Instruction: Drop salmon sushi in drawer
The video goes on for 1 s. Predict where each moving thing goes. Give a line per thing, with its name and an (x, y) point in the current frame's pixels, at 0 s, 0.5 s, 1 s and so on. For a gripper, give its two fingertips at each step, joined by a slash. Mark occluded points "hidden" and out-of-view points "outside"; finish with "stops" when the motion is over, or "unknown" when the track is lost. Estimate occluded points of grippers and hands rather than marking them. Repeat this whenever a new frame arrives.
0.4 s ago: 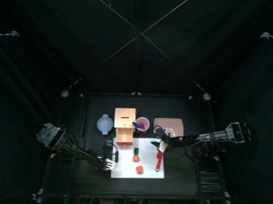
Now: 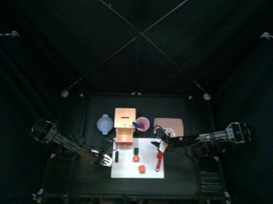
left gripper: (110, 166)/(113, 161) (107, 146)/(112, 143) (115, 142)/(120, 140)

